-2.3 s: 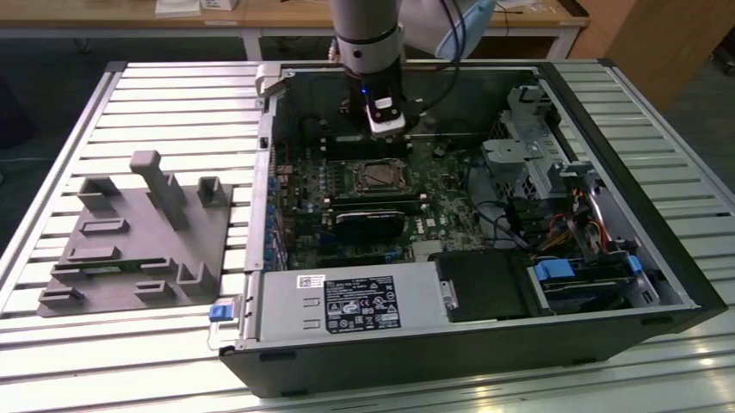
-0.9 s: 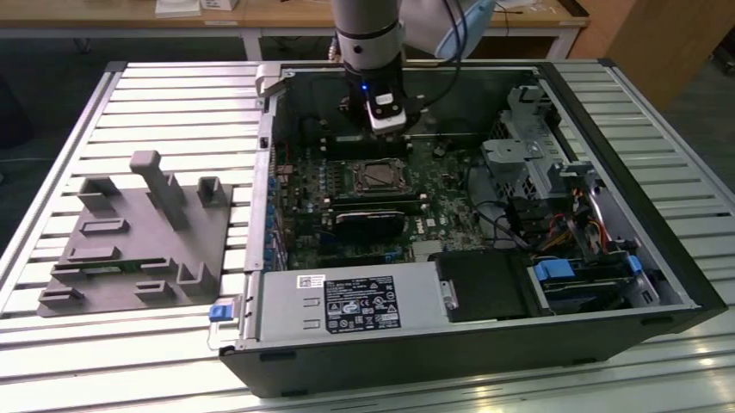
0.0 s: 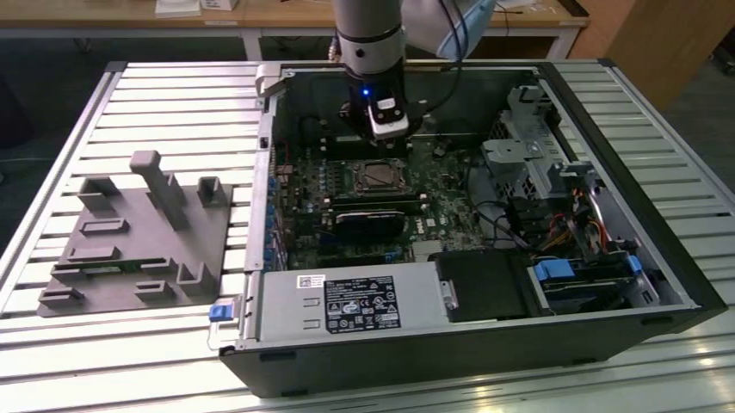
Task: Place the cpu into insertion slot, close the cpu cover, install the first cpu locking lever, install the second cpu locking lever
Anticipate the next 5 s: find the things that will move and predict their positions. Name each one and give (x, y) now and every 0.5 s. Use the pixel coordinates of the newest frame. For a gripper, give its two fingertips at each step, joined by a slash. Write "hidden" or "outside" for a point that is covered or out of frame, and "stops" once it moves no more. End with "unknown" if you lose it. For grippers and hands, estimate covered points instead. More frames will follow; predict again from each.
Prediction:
gripper: (384, 161)/(384, 161) (385, 166)/(384, 166) (383, 169)/(382, 169) (382, 171)/(381, 171) (382, 174)/(382, 174) (383, 177)/(382, 177) (383, 177)/(382, 177) (383, 176)/(382, 176) (383, 172)/(383, 172) stops

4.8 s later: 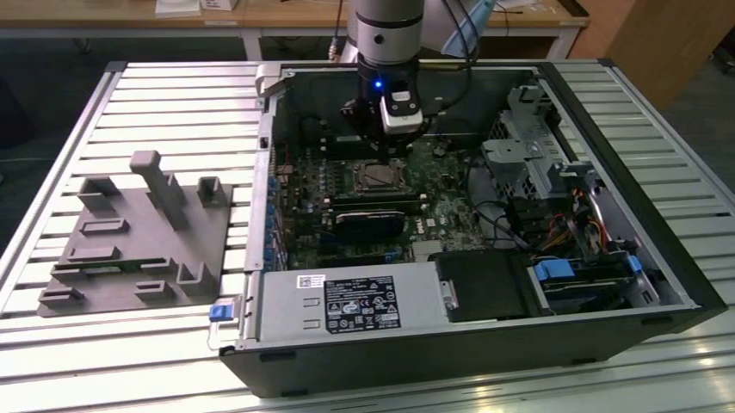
gripper: (384, 169)/(383, 168) (384, 169)/(383, 168) (384, 169)/(384, 169) (385, 172)/(384, 172) (385, 176)/(385, 176) (386, 181)/(386, 181) (387, 185)/(387, 185) (386, 188)/(386, 188) stops

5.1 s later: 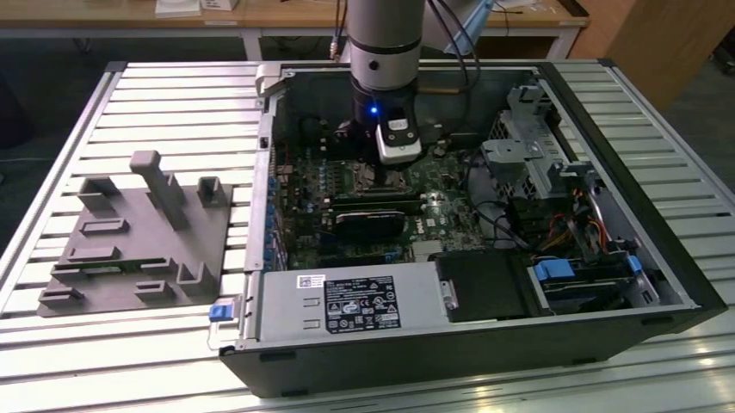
gripper: (381, 190)/(380, 190) (380, 190)/(380, 190) (379, 191)/(379, 191) (377, 192)/(376, 192) (374, 194)/(373, 194) (372, 195)/(371, 194) (370, 194)/(370, 194) (368, 195)/(368, 195) (367, 196)/(366, 196) stops

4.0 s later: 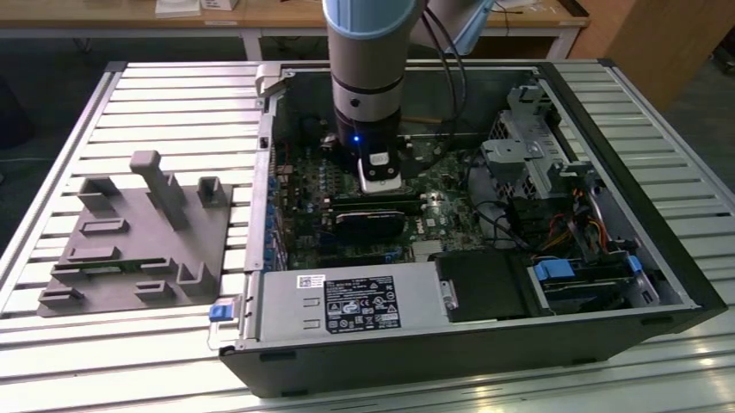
gripper: (367, 196)/(366, 196) (365, 197)/(365, 197) (364, 199)/(363, 199) (362, 199)/(362, 199) (359, 200)/(359, 200) (358, 195)/(358, 195) (358, 194)/(357, 194) (358, 193)/(357, 193) (358, 187)/(358, 187) (358, 180)/(358, 180) (359, 174)/(358, 174)

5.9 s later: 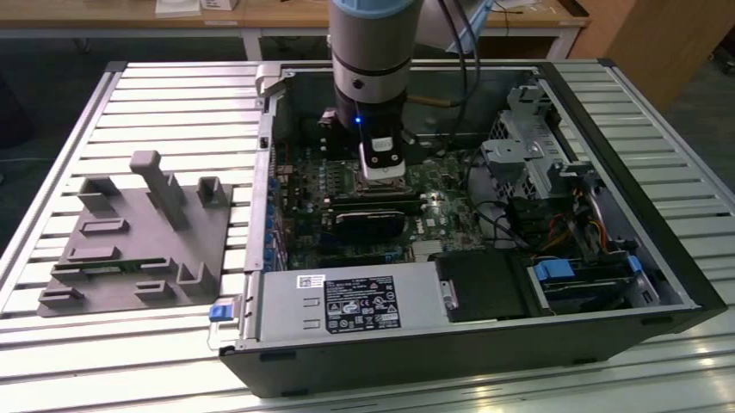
gripper: (366, 174)/(366, 174) (373, 176)/(372, 176) (375, 180)/(374, 180) (375, 183)/(374, 183) (374, 187)/(373, 187) (370, 191)/(370, 191) (364, 194)/(364, 194) (360, 198)/(360, 197) stops

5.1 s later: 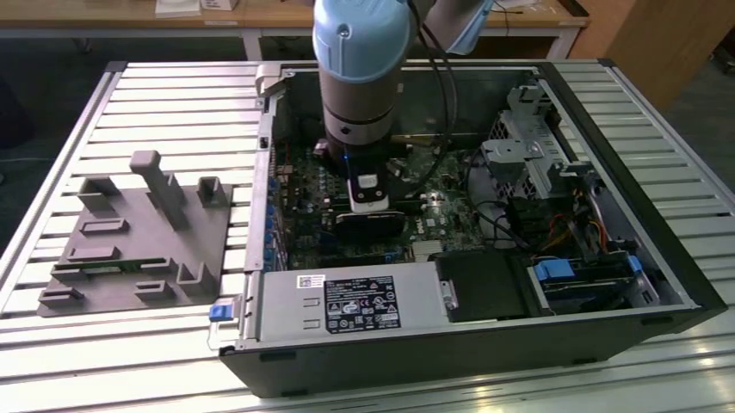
gripper: (358, 196)/(357, 196) (357, 196)/(357, 196) (357, 195)/(356, 195) (357, 196)/(356, 196) (357, 196)/(356, 196) (357, 190)/(357, 190) (357, 182)/(357, 182) (358, 175)/(357, 175) (359, 172)/(359, 172) (367, 173)/(367, 173) (372, 174)/(372, 173)

